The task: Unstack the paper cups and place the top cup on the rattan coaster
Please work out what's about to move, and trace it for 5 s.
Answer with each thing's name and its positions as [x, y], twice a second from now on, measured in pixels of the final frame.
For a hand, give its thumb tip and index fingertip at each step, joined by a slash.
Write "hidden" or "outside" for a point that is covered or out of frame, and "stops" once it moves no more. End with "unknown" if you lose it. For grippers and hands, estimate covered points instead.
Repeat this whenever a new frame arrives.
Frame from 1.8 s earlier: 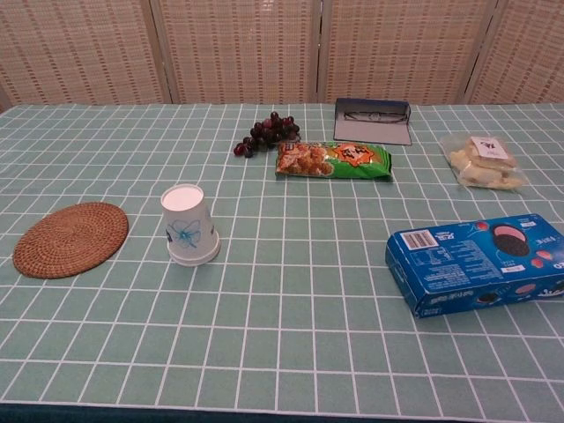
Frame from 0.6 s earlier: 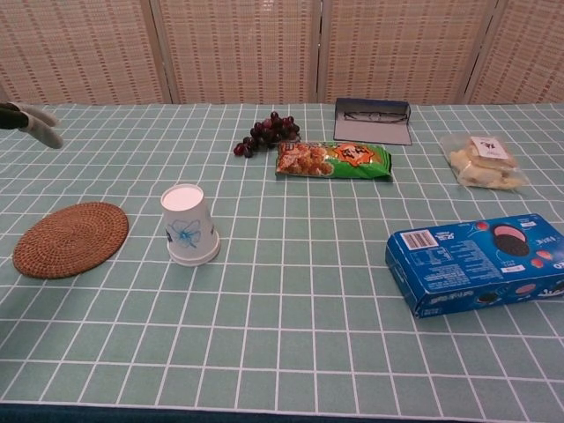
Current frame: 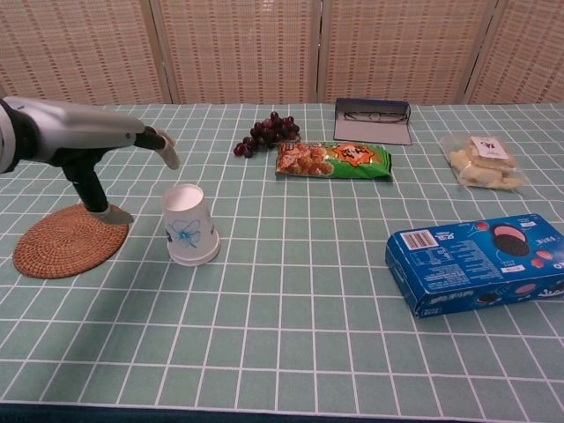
five-fingered robot hand: [132, 219]/[176, 167] [150, 219]/[190, 172] [160, 217]/[197, 176] [159, 216]/[194, 179] [159, 217]/[192, 183] [164, 218]/[196, 186] [170, 218]/[201, 186] [170, 216]/[200, 185] [167, 215]/[196, 185] [164, 215]/[192, 185] [164, 216]/[191, 186]

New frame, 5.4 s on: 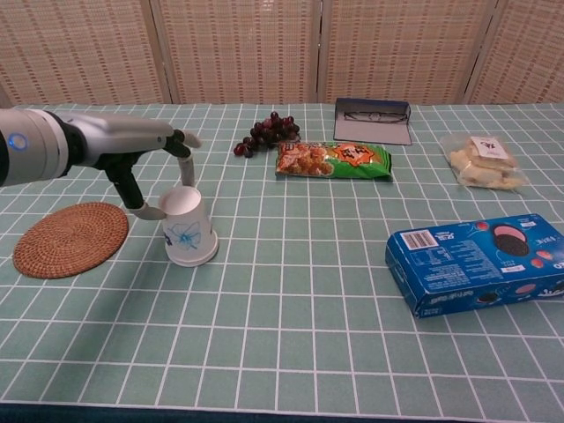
white paper cup with blue flower: [187, 225] [189, 213] [188, 189] [160, 156] [109, 142] [81, 161] [88, 197] [100, 218] [107, 225] [111, 226] [112, 226]
five-fingered robot hand: [166, 215]/[189, 188] [168, 204]/[192, 175] [164, 178]/[191, 147] [132, 143]/[159, 109] [75, 130]/[101, 95] [45, 151]/[72, 117] [54, 190]/[78, 157] [71, 212]/[93, 180] [84, 221]/[102, 188] [87, 219]/[114, 172] [29, 164]/[50, 109]

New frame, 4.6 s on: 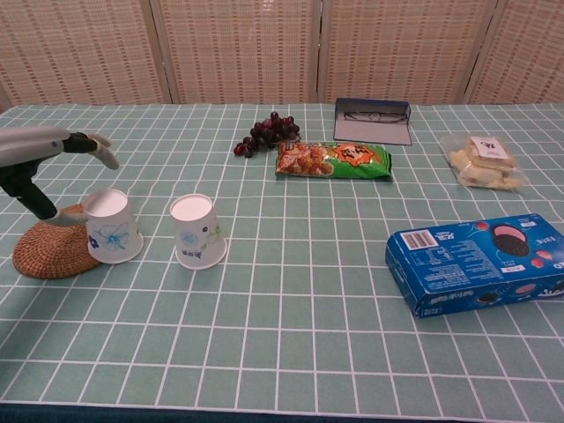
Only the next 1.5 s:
five-fingered robot hand: [87, 218]/[116, 167] [15, 150]/[33, 94] outside outside

